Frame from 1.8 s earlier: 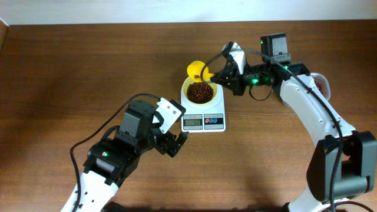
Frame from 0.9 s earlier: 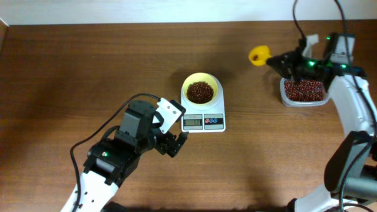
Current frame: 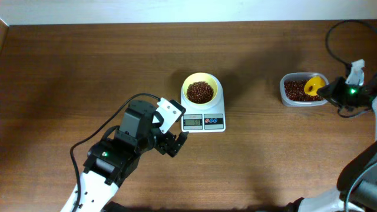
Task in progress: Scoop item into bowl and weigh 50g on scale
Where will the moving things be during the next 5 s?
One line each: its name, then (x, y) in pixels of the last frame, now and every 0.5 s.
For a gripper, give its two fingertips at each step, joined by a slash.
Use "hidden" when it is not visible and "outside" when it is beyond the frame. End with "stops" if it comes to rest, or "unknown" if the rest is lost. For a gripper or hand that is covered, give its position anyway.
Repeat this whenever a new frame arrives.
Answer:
yellow measuring scoop: (317, 87) hidden hidden (300, 96) stops
robot's right gripper: (318, 91)/(318, 91) (318, 84)/(318, 84) (305, 83)/(305, 83) (301, 80)/(301, 81) (294, 76)/(302, 103) (313, 91)/(330, 116) (313, 90)/(344, 100) (315, 91)/(348, 97) stops

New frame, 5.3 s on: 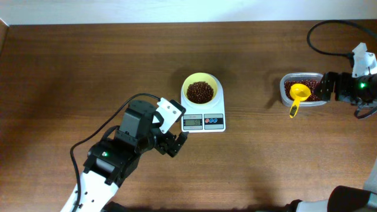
robot's left gripper: (162, 114)/(187, 134) (162, 114)/(187, 134) (162, 113)/(187, 134) (162, 114)/(187, 134) (169, 118)/(193, 131) (172, 131)/(200, 131) (173, 129)/(201, 128) (174, 129)/(203, 129) (176, 128)/(204, 129) (164, 127)/(191, 135) (116, 115)/(149, 124)

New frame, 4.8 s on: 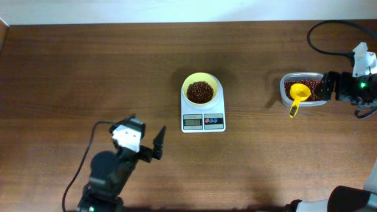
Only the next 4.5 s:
robot's left gripper: (136, 116)/(165, 127) (114, 124)/(145, 130) (112, 126)/(143, 132) stops
robot's right gripper: (316, 91)/(348, 97) (316, 91)/(348, 97) (316, 91)/(348, 97) (316, 91)/(348, 97) (318, 85)/(351, 90) (283, 85)/(319, 76) (266, 119)/(300, 109) (273, 125)/(305, 123) (271, 128)/(302, 127) (271, 128)/(302, 126)

